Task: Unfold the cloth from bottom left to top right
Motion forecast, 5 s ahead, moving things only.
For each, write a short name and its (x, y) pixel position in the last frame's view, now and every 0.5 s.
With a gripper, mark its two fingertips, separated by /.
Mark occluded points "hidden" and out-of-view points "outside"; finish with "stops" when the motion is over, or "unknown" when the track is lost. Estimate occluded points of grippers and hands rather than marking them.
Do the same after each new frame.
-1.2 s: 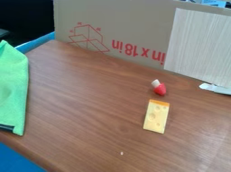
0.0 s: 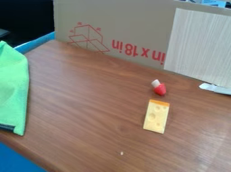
green cloth: (13, 88) (13, 88) (13, 88) (13, 88) (13, 88) (13, 90) (14, 91) (15, 92) (16, 92) (21, 87) (34, 88)
black robot gripper: outside outside outside outside outside outside outside outside (15, 80)/(18, 81) (45, 75)/(48, 76) (67, 65)/(71, 66)

